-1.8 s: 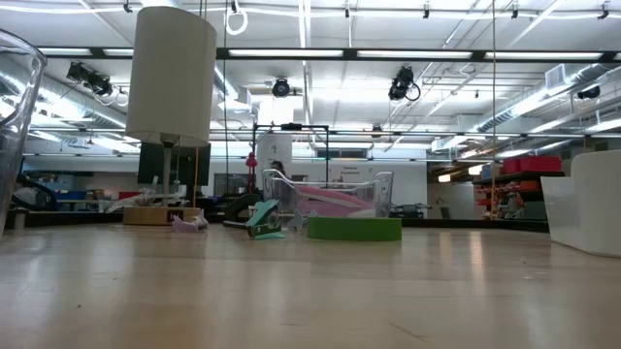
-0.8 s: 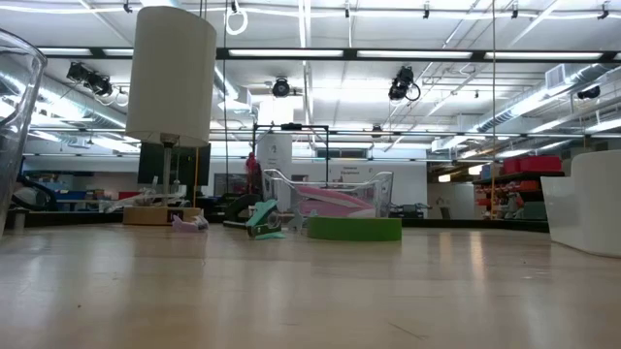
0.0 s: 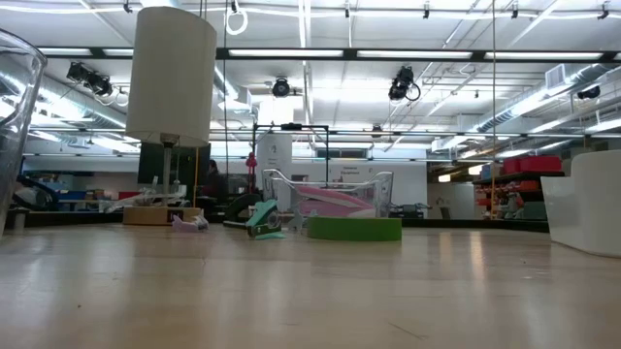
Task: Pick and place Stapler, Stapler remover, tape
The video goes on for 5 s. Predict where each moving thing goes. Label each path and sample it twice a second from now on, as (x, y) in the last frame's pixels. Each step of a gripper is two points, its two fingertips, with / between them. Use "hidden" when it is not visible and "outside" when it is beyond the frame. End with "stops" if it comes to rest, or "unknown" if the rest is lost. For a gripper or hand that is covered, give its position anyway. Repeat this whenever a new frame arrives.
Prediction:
green tape roll: hidden hidden (12, 6) (27, 34) (9, 58) (3, 80) hidden hidden hidden hidden hidden
tall clear plastic container: (12, 131) (12, 131) (12, 131) (12, 131) (12, 131) (19, 142) (19, 142) (16, 139) (18, 140) stops
robot's left gripper: outside outside outside (78, 35)/(51, 33) (30, 47)/(2, 48) (23, 85)/outside outside outside (10, 37)/outside outside outside

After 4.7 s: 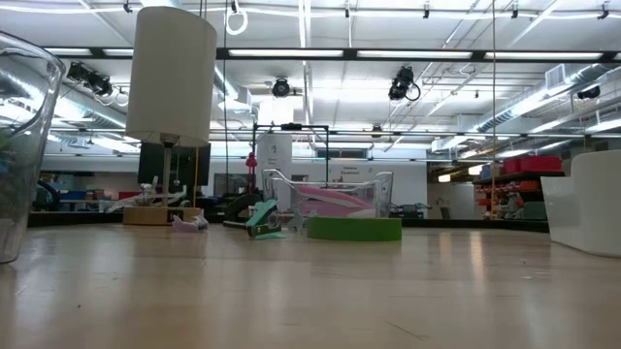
green tape roll: (354, 229) (354, 229) (354, 229) (354, 229) (354, 229) (354, 229) (354, 229) (354, 229) (361, 228) (352, 201) (316, 115)
robot's right gripper: outside outside outside (368, 29)/(368, 29) (373, 109)/(371, 112) (383, 180)/(367, 182) (386, 227)/(363, 221) (381, 240)/(362, 234) (379, 239)/(373, 237) (372, 225)/(367, 225) (313, 115)/(311, 118)

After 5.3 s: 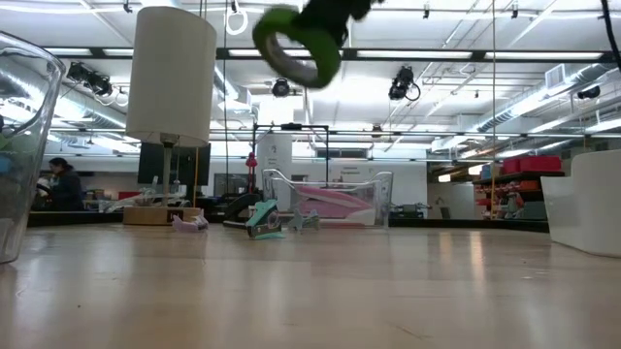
robot's right gripper: (295, 30)/(294, 37) outside outside outside outside outside outside outside outside outside outside

